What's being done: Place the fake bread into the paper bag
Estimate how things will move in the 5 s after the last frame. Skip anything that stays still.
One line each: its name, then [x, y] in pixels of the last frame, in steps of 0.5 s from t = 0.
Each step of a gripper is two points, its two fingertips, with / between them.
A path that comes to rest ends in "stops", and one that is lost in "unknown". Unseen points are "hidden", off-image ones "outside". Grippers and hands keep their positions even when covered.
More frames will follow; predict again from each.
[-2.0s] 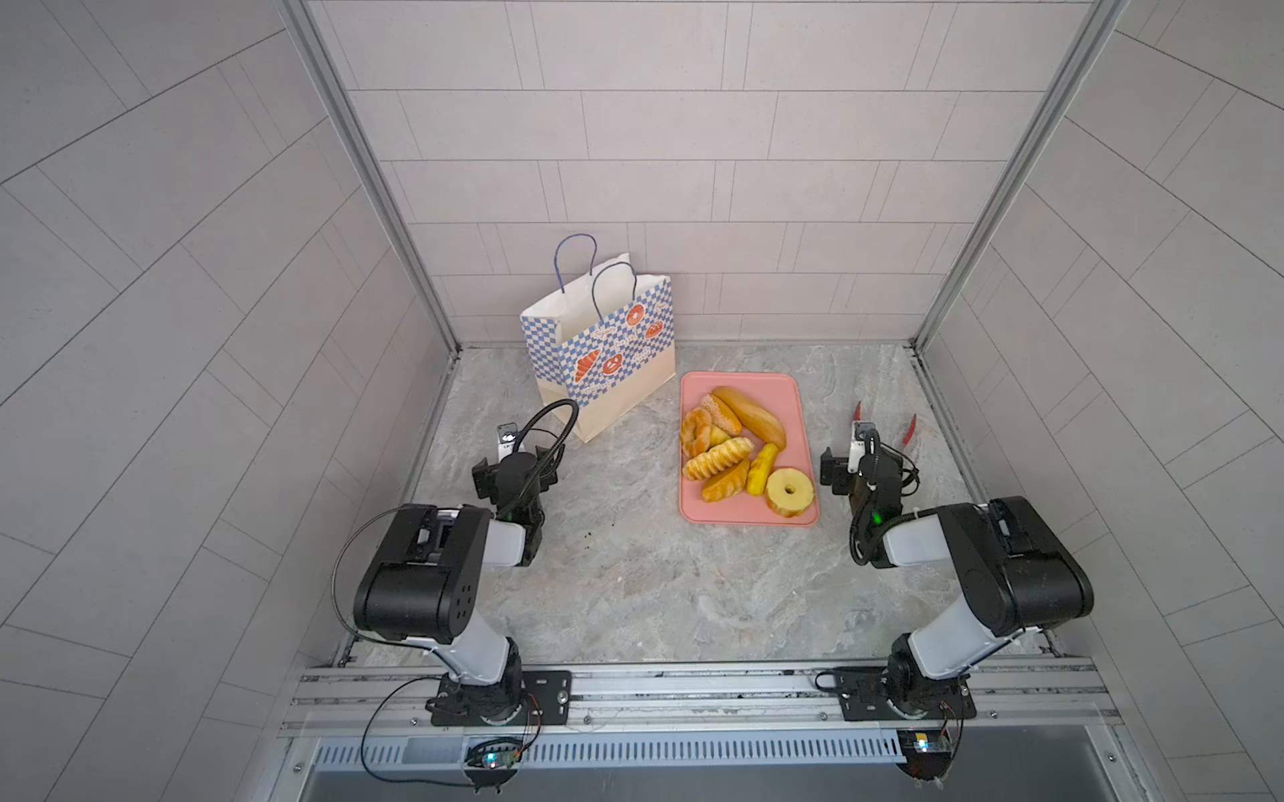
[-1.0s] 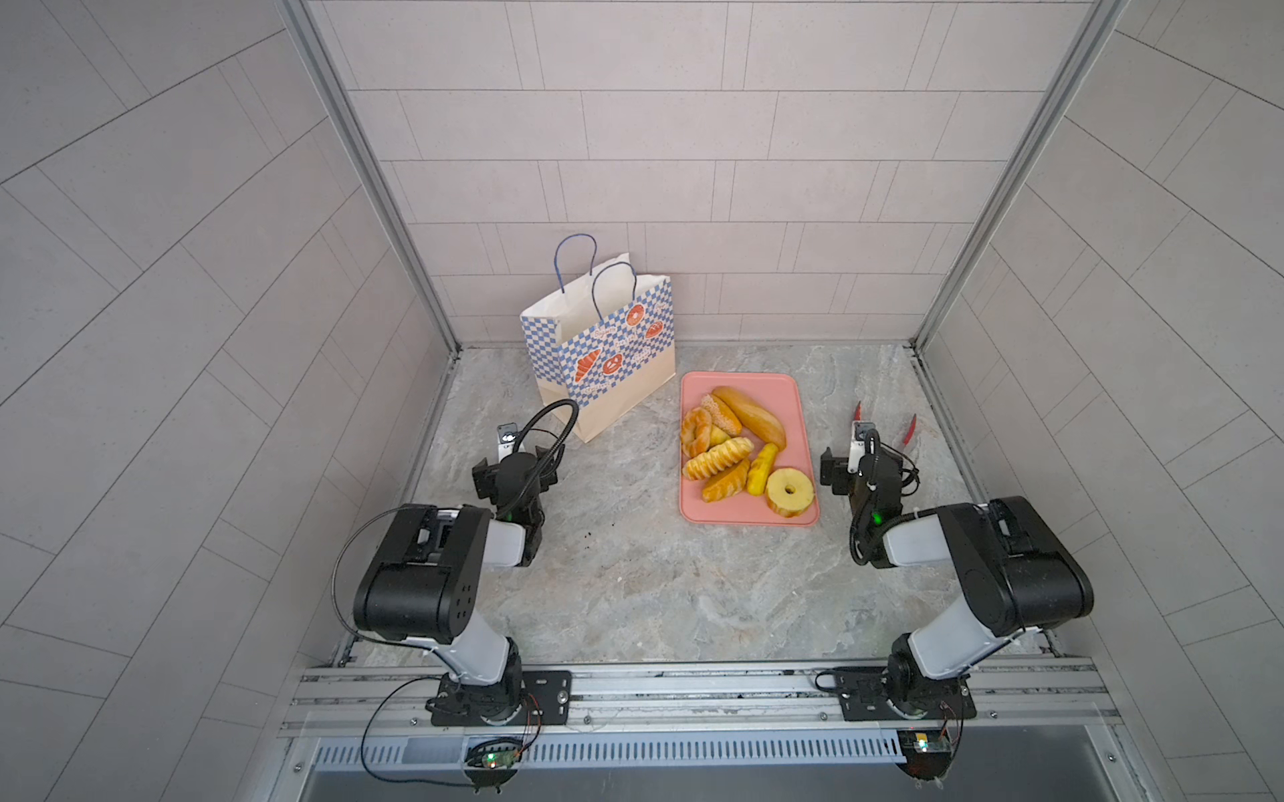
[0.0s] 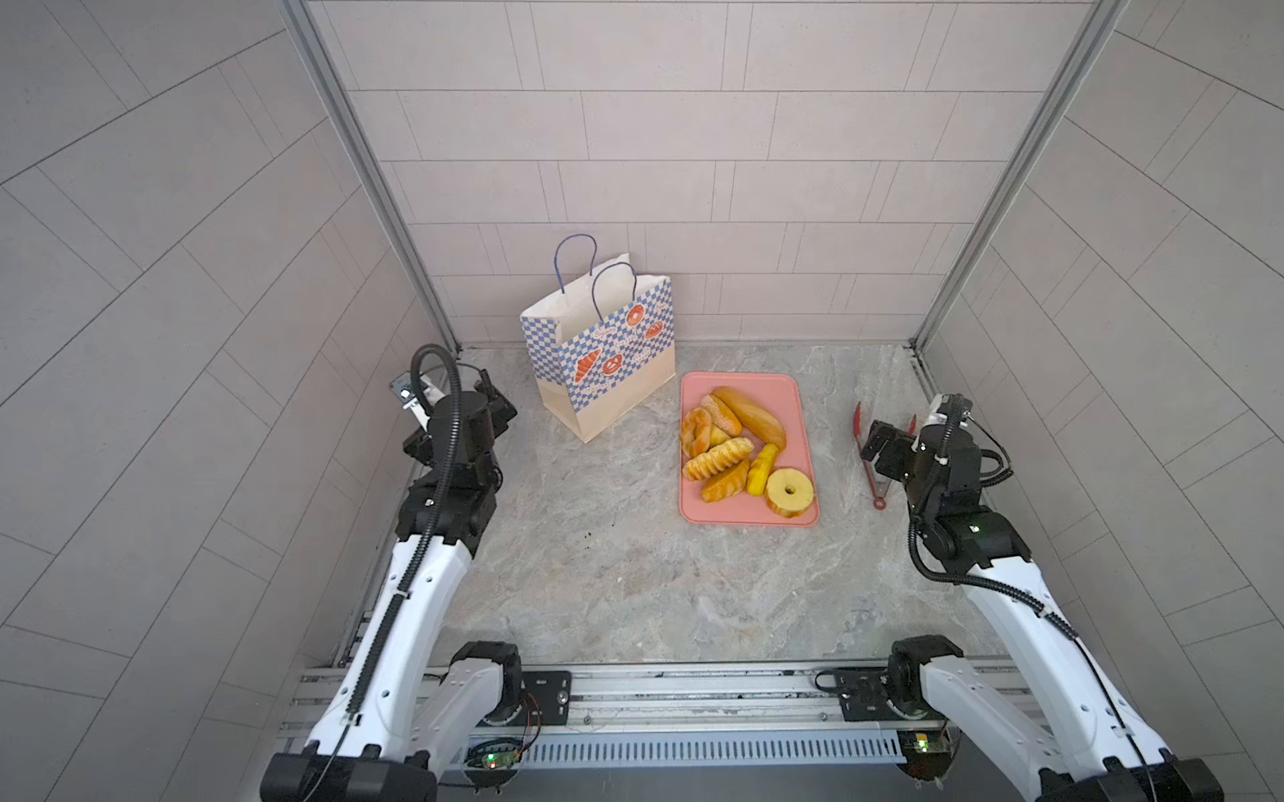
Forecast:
checkered paper bag: [600, 349] [600, 349] [600, 349] [601, 349] [602, 349] [598, 357] [593, 372] [588, 389] [591, 419] [601, 428] [604, 431]
left gripper: [484, 375]/[514, 411] [518, 305]/[536, 343] [549, 293]/[554, 326] [556, 297]/[557, 321] [556, 304]/[556, 320] [552, 319]/[553, 331] [546, 340]/[548, 351] [543, 365]/[545, 375] [547, 405]/[549, 413] [559, 419]/[559, 427] [551, 402]/[571, 419]
right gripper: [863, 451]/[879, 423] [831, 467]/[821, 435] [767, 476]/[745, 442] [753, 475]/[731, 441] [751, 472]/[732, 438] [763, 472]/[746, 436] [784, 473]/[768, 434] [805, 473]/[792, 433] [828, 470]/[817, 435] [829, 466]/[821, 432] [833, 460]/[825, 426]

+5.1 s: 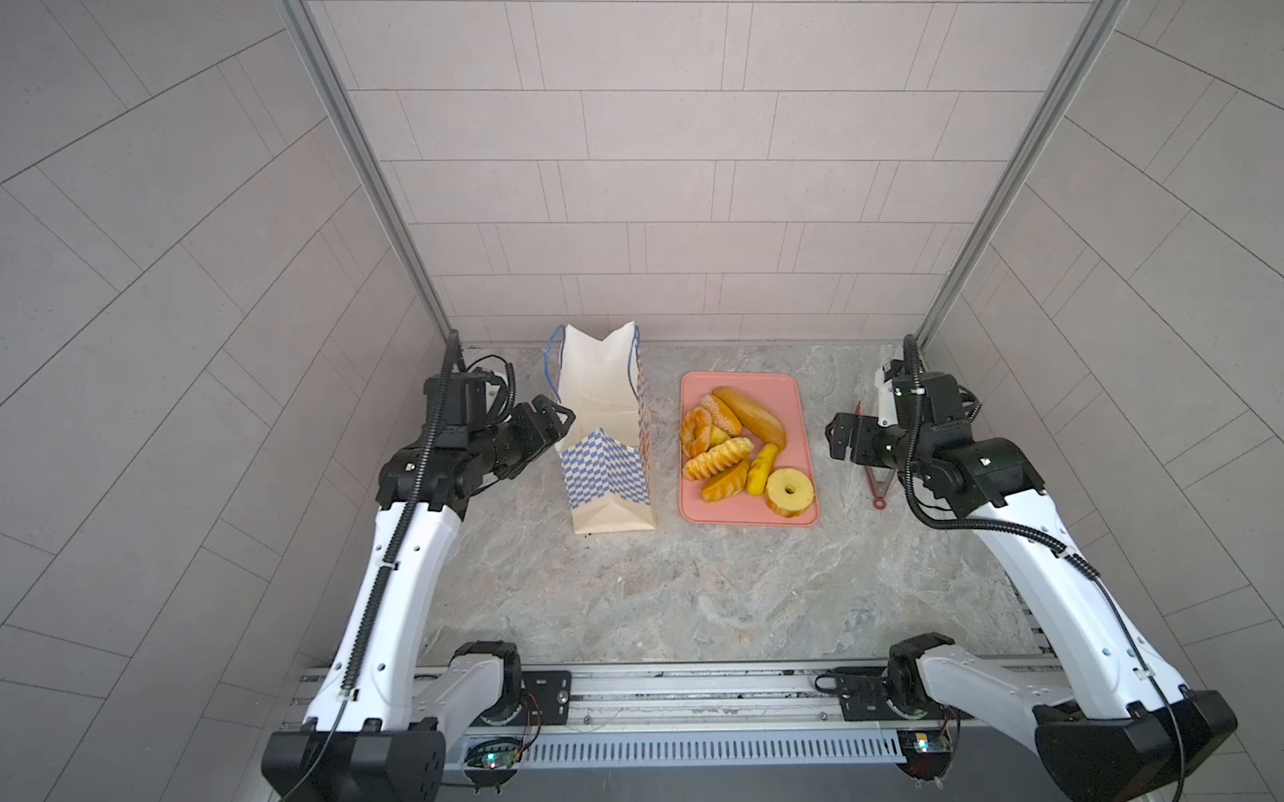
red tongs: [881, 453] [881, 453] [881, 453] [881, 453] [881, 453] [879, 452] [877, 451] [878, 454] [872, 433] [873, 415] [856, 429]
left gripper: [548, 397]/[574, 417] [544, 376]/[566, 401] [547, 369]/[567, 395] [559, 376]/[581, 398] [562, 377]/[584, 399] [562, 377]/[583, 399] [562, 377]/[582, 399] [562, 377]/[582, 399] [559, 379]/[580, 399] [552, 384]/[574, 405] [544, 389]/[565, 413]
right gripper: [835, 459]/[827, 425] [852, 445]/[859, 410] [860, 454]/[878, 424] [856, 462]/[894, 463] [853, 466]/[902, 473] [855, 464]/[899, 469] [858, 460]/[894, 464] [865, 465]/[887, 469] [865, 442]/[882, 437] [867, 431]/[883, 421] [850, 443]/[866, 432]

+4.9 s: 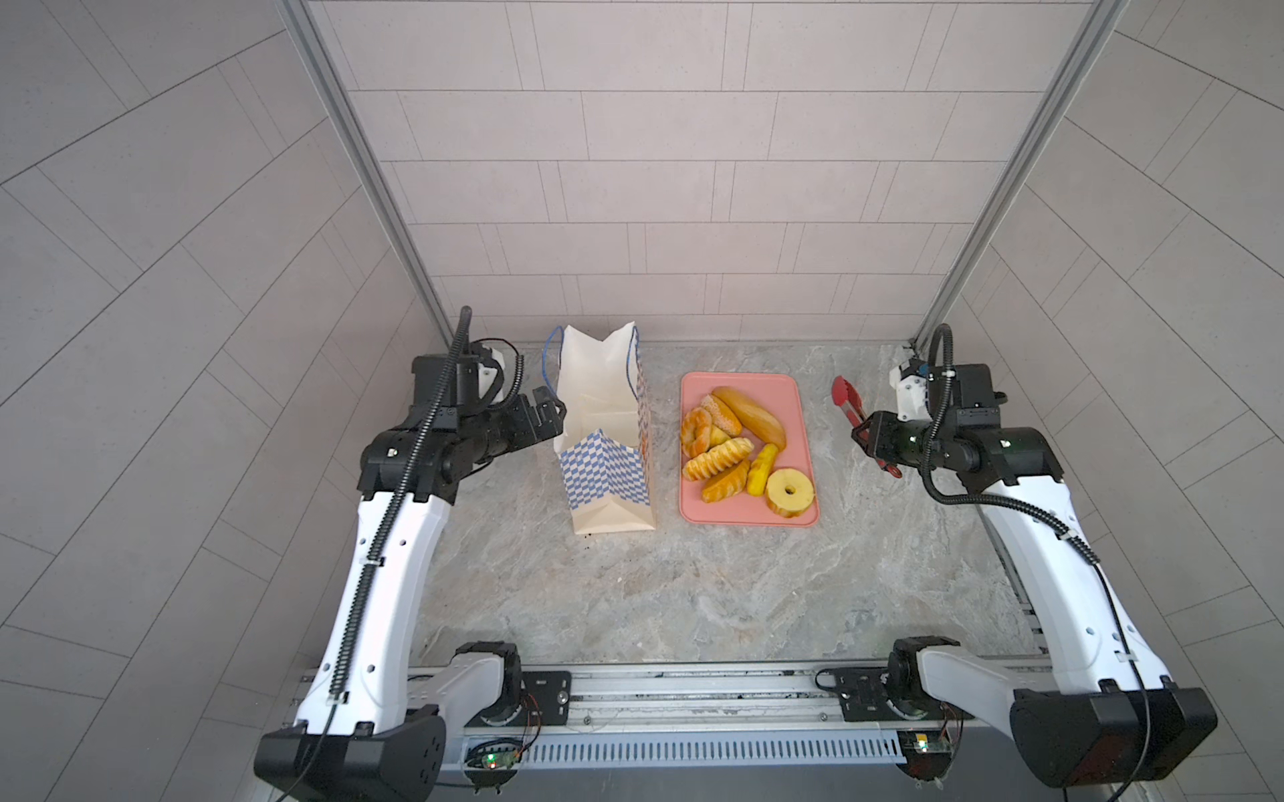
red tongs: [865, 423] [821, 453] [818, 467] [828, 485] [835, 503] [828, 523] [823, 529] [816, 528] [812, 521] [810, 516] [823, 509]
right gripper: [859, 437]/[875, 427] [816, 465]/[833, 453] [814, 480]/[830, 467] [823, 497]/[840, 485] [829, 515]/[847, 503] [822, 531]/[841, 521] [815, 537]/[837, 527] [808, 534]/[830, 524] [803, 527]/[825, 517] [802, 522]/[823, 512] [819, 518]/[837, 508]

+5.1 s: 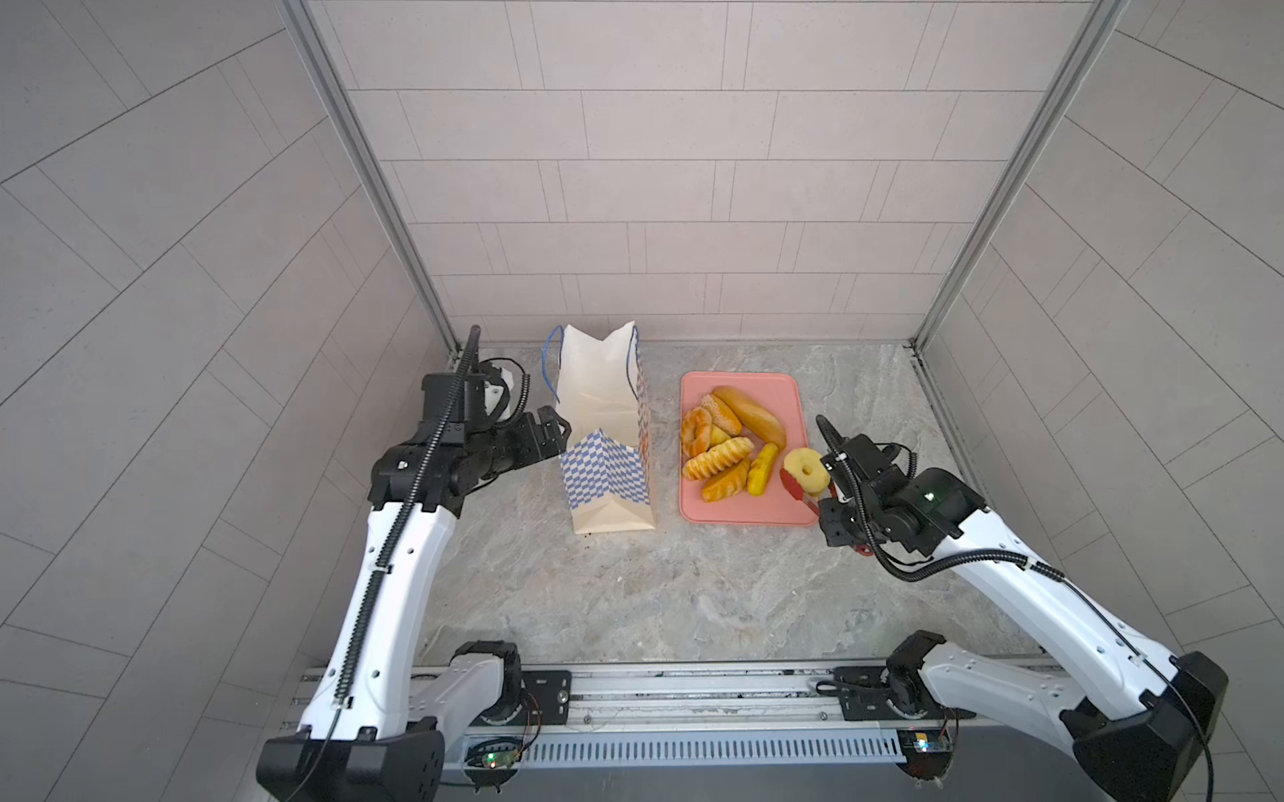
red tongs: [827, 507] [837, 479] [803, 427] [743, 381] [690, 367] [663, 377] [647, 389] [646, 408] [655, 412] [655, 409] [652, 394]
ring-shaped bread: [805, 471] [809, 439] [760, 381] [688, 331] [635, 317] [609, 328] [598, 340] [602, 365] [619, 375] [621, 397] [627, 435]
right gripper: [823, 517]/[841, 507] [835, 495]/[853, 483] [807, 451]/[826, 437] [755, 412]/[774, 397] [709, 402]/[727, 387] [679, 409]/[697, 395] [665, 418]/[683, 404] [659, 432]/[677, 418] [663, 437]/[683, 420] [661, 435]/[685, 417] [659, 422]/[682, 405]

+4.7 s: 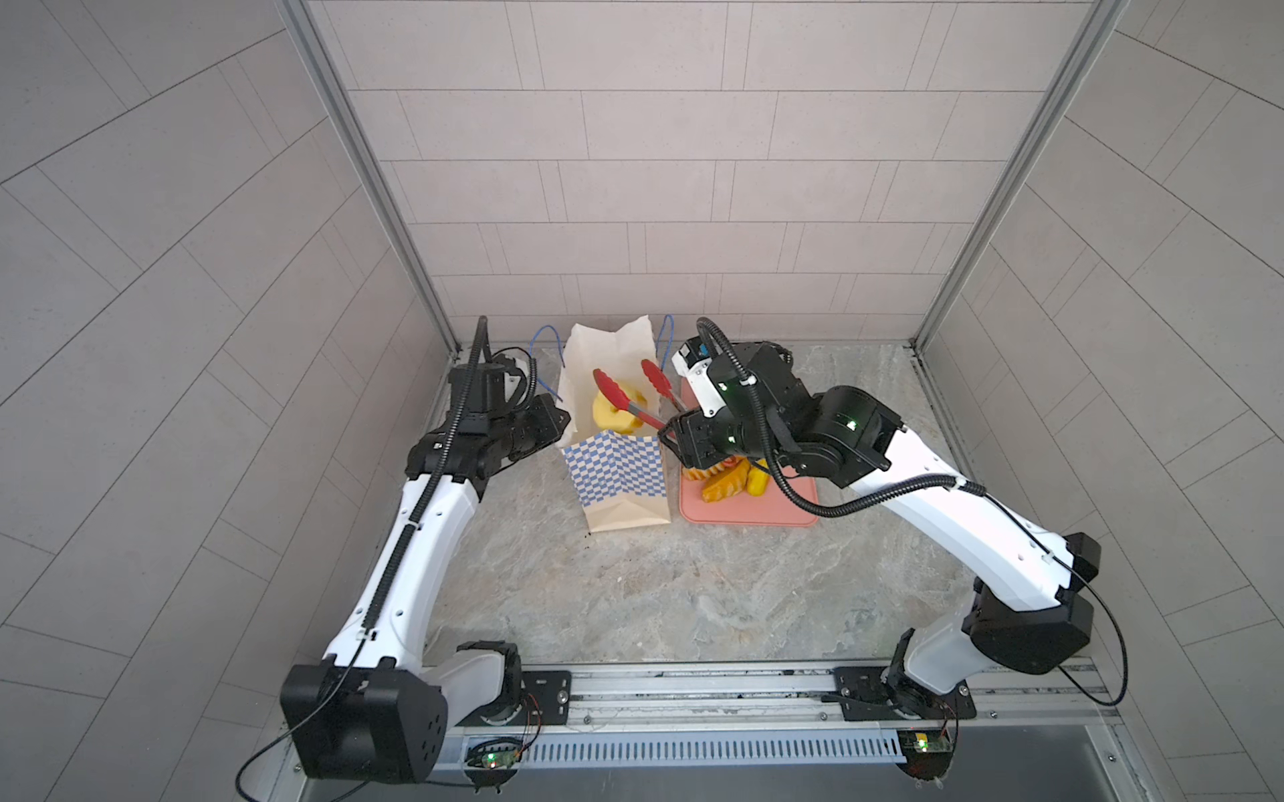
red tongs: [654, 407] [650, 385] [710, 356] [772, 346] [823, 410] [814, 454] [806, 474] [800, 474] stops
ring-shaped bread: [620, 411] [632, 451] stops
right gripper: [660, 433]/[684, 415] [658, 415]/[680, 399] [713, 385]/[737, 372] [768, 373]/[794, 363] [815, 427]/[837, 417] [808, 467]/[827, 456] [800, 485]/[818, 473] [794, 484]/[812, 472] [788, 483]/[806, 473] stops

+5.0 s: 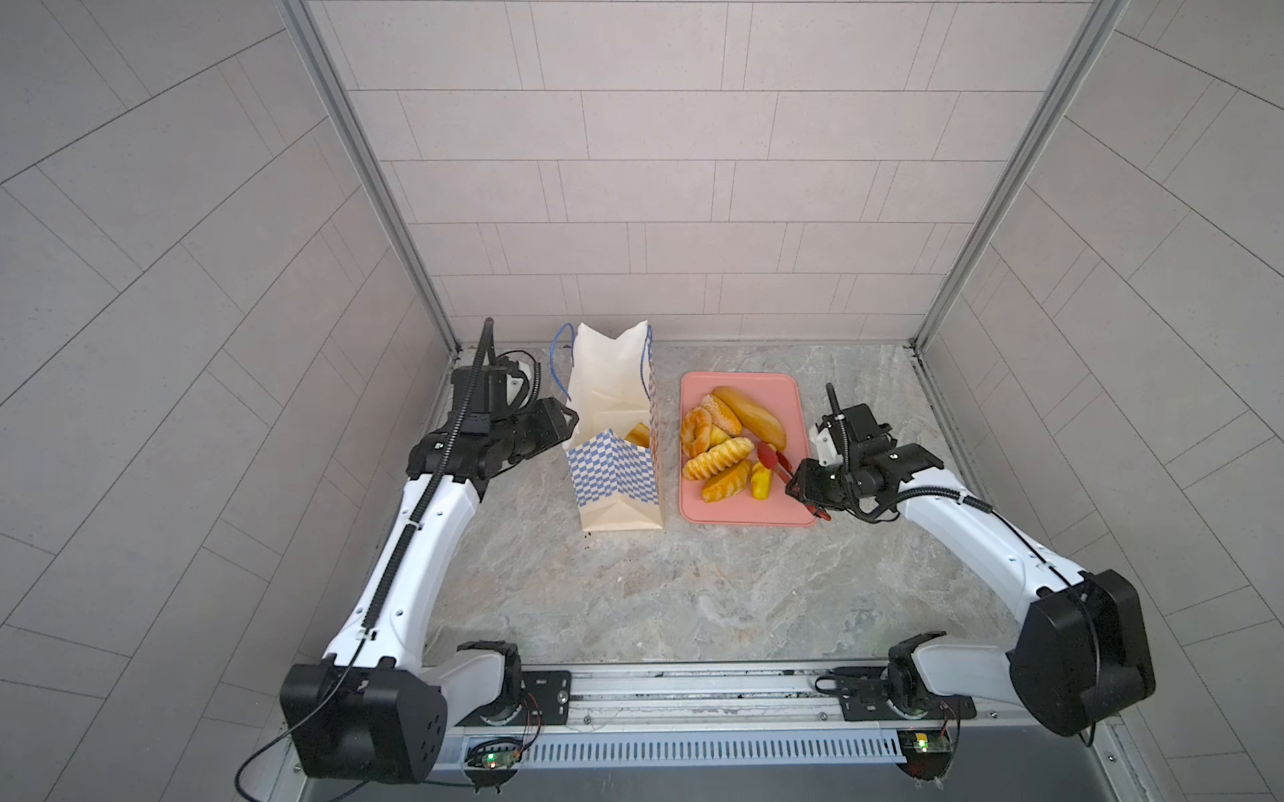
red tongs: [790, 477] [804, 467] [814, 453] [819, 433] [824, 408] [831, 381] [839, 355] [829, 335] [809, 317] [774, 314] [736, 320]
small yellow ridged bread: [762, 471] [772, 459] [781, 443] [786, 423] [792, 394] [798, 364] [805, 333] [790, 313] [767, 294] [729, 291] [689, 300]
right gripper: [789, 487]/[800, 477] [802, 479]/[814, 469] [811, 466]/[824, 456] [816, 449]/[830, 439] [822, 425]/[837, 416] [829, 400]/[845, 391] [837, 375]/[853, 367] [826, 359]/[844, 349] [809, 344]/[827, 334] [777, 343]/[796, 333] [743, 351]/[761, 341]

